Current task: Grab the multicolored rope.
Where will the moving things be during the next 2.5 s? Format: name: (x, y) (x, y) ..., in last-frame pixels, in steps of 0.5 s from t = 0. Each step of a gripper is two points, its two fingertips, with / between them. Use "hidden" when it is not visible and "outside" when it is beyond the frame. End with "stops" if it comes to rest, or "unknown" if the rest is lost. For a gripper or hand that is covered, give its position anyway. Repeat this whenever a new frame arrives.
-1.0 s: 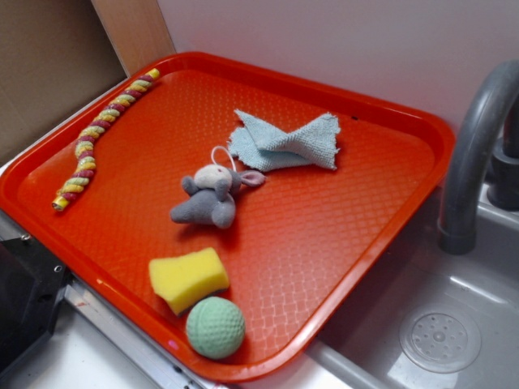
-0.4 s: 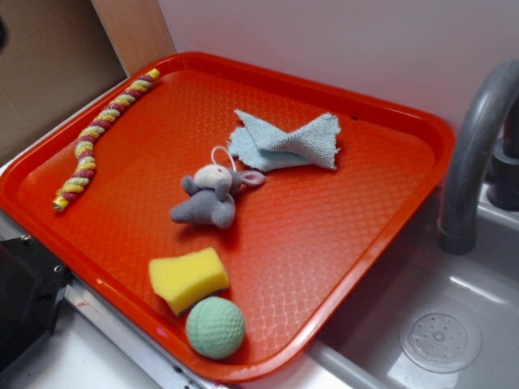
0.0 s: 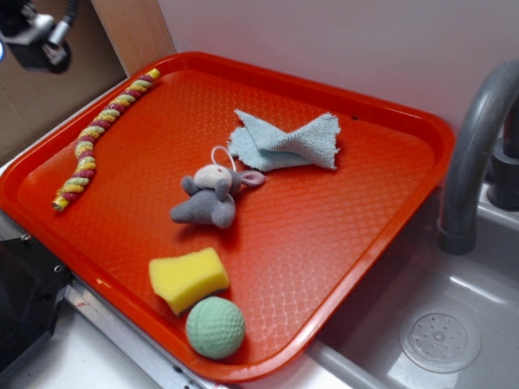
robot's right gripper: (4, 58)/(62, 62) (39, 93)/(96, 97) (46, 131)/(102, 139) (63, 154)/(113, 164) (80, 161)/(116, 170) (85, 164)/(104, 169)

